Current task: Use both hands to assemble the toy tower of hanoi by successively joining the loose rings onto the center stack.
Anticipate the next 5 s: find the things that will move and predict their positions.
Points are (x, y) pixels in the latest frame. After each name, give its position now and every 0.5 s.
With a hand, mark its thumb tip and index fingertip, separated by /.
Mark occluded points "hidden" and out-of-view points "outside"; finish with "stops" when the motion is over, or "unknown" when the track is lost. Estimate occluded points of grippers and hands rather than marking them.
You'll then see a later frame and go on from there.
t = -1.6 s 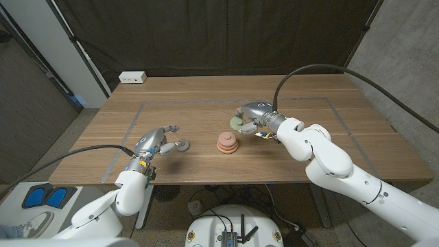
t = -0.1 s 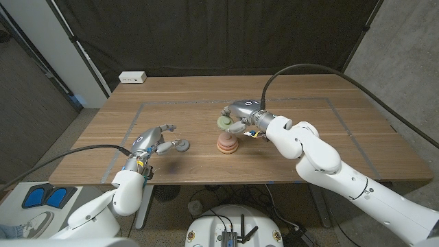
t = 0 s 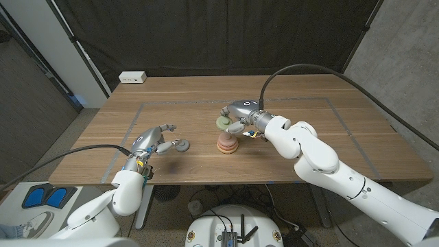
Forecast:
green ring: (224, 123) (224, 125) (224, 127) (225, 130) (226, 133) (227, 135) stops
right robot hand: (226, 130)/(222, 115) (226, 132)/(222, 117) (225, 134)/(222, 119) (226, 136)/(223, 122) (227, 139)/(224, 124) stops

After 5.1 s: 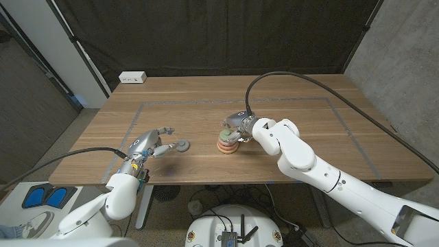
left robot hand: (182, 143)/(174, 130) (181, 143)/(175, 129) (180, 142)/(176, 128) (180, 141)/(177, 127) (182, 139)/(180, 125) (185, 134)/(180, 121) (185, 133)/(181, 120) (185, 132)/(181, 119) (186, 131)/(182, 117) (185, 133)/(182, 118) (180, 137)/(182, 121)
right robot hand: (228, 141)/(224, 125) (232, 138)/(229, 123) (236, 136)/(234, 121) (241, 134)/(241, 119) (250, 132)/(250, 117) (259, 132)/(261, 117) (264, 132)/(266, 118) (270, 133)/(271, 118) (275, 134)/(276, 119) (278, 135)/(279, 120) (278, 137)/(280, 121)

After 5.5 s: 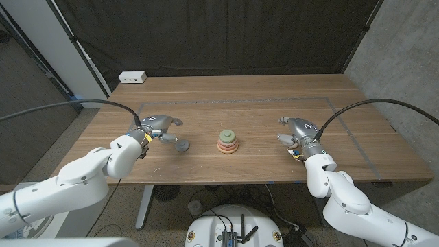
left robot hand: (177, 141)/(182, 123) (176, 143)/(182, 126) (177, 144)/(183, 128) (179, 148)/(184, 131) (181, 150)/(185, 133) (182, 151)/(186, 136) (183, 152)/(187, 137) stops

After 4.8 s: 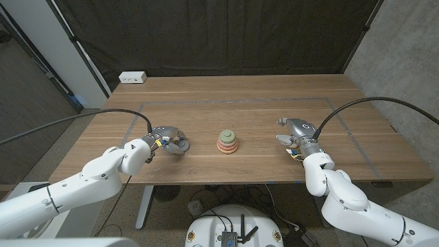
gray ring: (182, 145) (182, 145) (179, 144) (177, 140) (175, 137) (174, 132) (174, 127) (177, 124) (181, 123) (188, 122) (195, 123)
left robot hand: (184, 153)/(185, 139) (183, 153)/(184, 139) (180, 151)/(182, 138) (178, 148)/(179, 134) (175, 144)/(177, 131) (172, 138)/(177, 126) (171, 134)/(177, 121) (174, 132)/(180, 119) (178, 130)/(185, 117) (184, 130)/(191, 116) (191, 130)/(199, 117)

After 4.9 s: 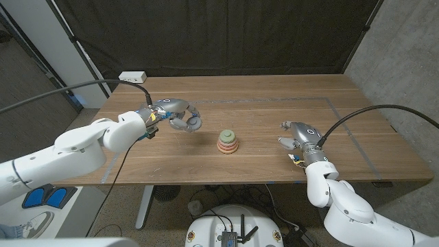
gray ring: (194, 123) (203, 123) (212, 123) (219, 124) (222, 126) (225, 129) (227, 131) stops
left robot hand: (190, 130)/(198, 117) (198, 129)/(207, 117) (207, 129)/(216, 117) (215, 131)/(223, 118) (218, 132)/(227, 121) (221, 134)/(230, 123) (223, 136)/(232, 125) stops

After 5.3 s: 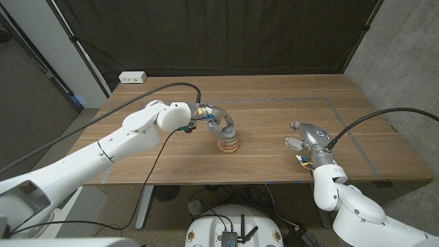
left robot hand: (222, 136)/(233, 126) (219, 136)/(226, 122) (216, 134)/(219, 117) (209, 130)/(210, 113) (201, 129)/(201, 112) (194, 129)/(191, 113) (188, 131)/(183, 114) (184, 133)/(178, 117) stops

